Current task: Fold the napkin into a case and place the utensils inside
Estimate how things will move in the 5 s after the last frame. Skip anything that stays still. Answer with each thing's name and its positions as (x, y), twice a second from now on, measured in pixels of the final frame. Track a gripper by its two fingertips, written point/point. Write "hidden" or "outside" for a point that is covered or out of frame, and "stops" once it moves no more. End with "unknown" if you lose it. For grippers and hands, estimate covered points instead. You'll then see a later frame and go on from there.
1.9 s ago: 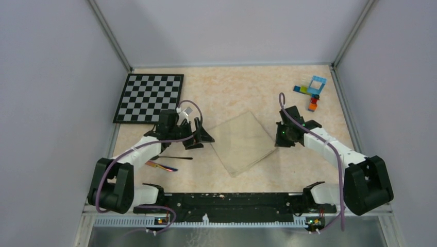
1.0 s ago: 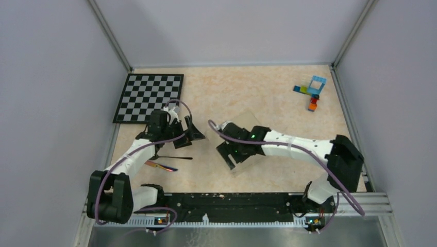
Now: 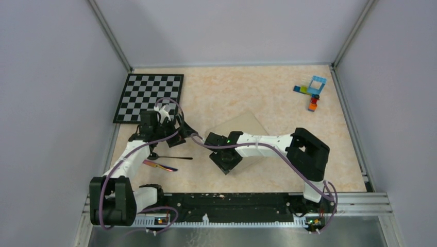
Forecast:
robot's left gripper: (186, 140)/(197, 133) (186, 140)/(197, 133) (191, 145)/(200, 138) (205, 155)/(212, 144) (211, 148)/(215, 137) (212, 137)/(214, 132) (204, 138)/(204, 138) (207, 133)/(207, 133) (214, 133)/(214, 133) (204, 135)/(204, 135) (203, 133)/(203, 133)
robot's right gripper: (227, 172)/(234, 165) (231, 169)/(233, 167) (231, 167)/(231, 167) (234, 163)/(234, 163) (236, 160)/(236, 160) (236, 159)/(236, 159) (232, 166)/(232, 166) (237, 165)/(237, 165) (242, 167)/(242, 167) (231, 171)/(231, 171) (229, 170)/(229, 170)

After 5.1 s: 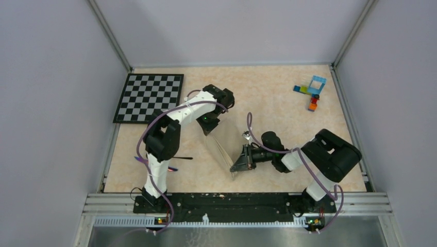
robot's left gripper: (205, 134)/(205, 134) (207, 136)/(207, 136) (207, 138)/(207, 138) (206, 138)/(206, 138) (205, 138)/(205, 138) (205, 138)/(205, 138) (198, 137)/(213, 127) (193, 141)/(197, 138) (204, 137)/(204, 137) (209, 131)/(209, 131) (209, 132)/(209, 132)
robot's right gripper: (230, 170)/(230, 170) (233, 171)/(233, 171) (234, 171)/(234, 171) (234, 169)/(236, 169) (232, 167)/(239, 162) (239, 165)/(239, 165) stops

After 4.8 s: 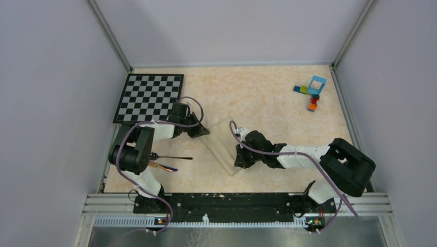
beige cloth napkin: (231, 146) (231, 145) (231, 145) (232, 145) (233, 144) (234, 143) (241, 141) (243, 148) (243, 149) (237, 149) (234, 149)
robot's left gripper: (209, 132)/(209, 132) (210, 131)/(210, 131) (210, 131)/(210, 131) (210, 131)/(210, 131) (211, 130)/(211, 130) (213, 129)/(213, 129) (224, 122)/(225, 122) (230, 127)/(238, 126) (223, 132)/(235, 132) (233, 156)/(248, 160) (250, 167)/(265, 173)
robot's right gripper: (236, 163)/(236, 163) (237, 162)/(240, 160) (207, 141)/(207, 141) (208, 150)/(208, 150) (222, 165)/(222, 165) (232, 171)/(233, 171) (257, 139)/(263, 141) (258, 150)/(262, 151) (262, 150)/(264, 151) (255, 151)/(260, 152) (271, 145)/(278, 149)

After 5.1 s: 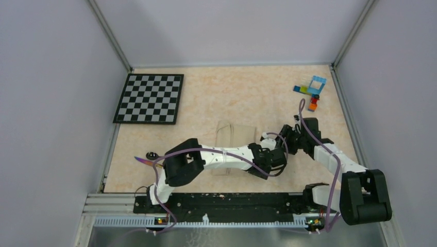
robot's left gripper: (248, 169)/(261, 174) (250, 169)/(250, 169) (248, 166)/(248, 166) (254, 167)/(254, 167) (236, 143)/(239, 142) (232, 137)/(232, 137) (234, 139)/(234, 139) (233, 139)/(233, 139) (228, 140)/(230, 139) (221, 138)/(224, 137) (222, 144)/(222, 144)
robot's right gripper: (271, 145)/(278, 148) (267, 148)/(275, 152) (251, 144)/(257, 151) (252, 144)/(252, 144) (255, 142)/(255, 142) (255, 141)/(255, 141) (241, 135)/(241, 135) (228, 142)/(228, 142) stops

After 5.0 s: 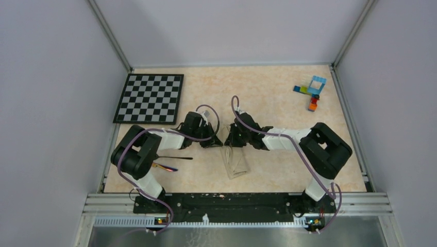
beige cloth napkin: (234, 151) (233, 151) (232, 151) (231, 151) (231, 151) (230, 151) (230, 151) (229, 152) (226, 152) stops
robot's left gripper: (222, 144)/(222, 144) (222, 144)/(222, 144) (222, 144)/(222, 144) (213, 149)/(221, 146) (221, 160)/(229, 158) (224, 159)/(224, 159) (223, 159)/(223, 159) (221, 159)/(223, 159) (206, 151)/(210, 149) (206, 140)/(210, 138) (207, 133)/(212, 130)
robot's right gripper: (226, 144)/(226, 144) (224, 144)/(224, 144) (224, 145)/(224, 145) (223, 146)/(223, 146) (221, 146)/(221, 146) (219, 146)/(222, 146) (222, 133)/(232, 134) (218, 133)/(226, 133) (211, 135)/(215, 135) (213, 147)/(215, 145) (213, 148)/(216, 147)

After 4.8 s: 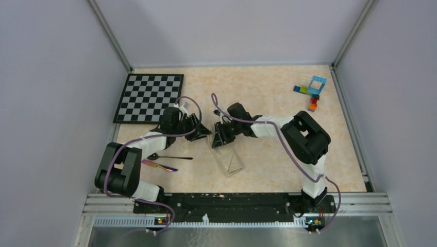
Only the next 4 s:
robot's right gripper: (212, 147)/(215, 146) (216, 154)/(218, 153) (226, 170)/(228, 169) (217, 146)/(224, 139) (208, 139)/(215, 132) (209, 137)/(215, 132) (212, 134)/(213, 133) stops

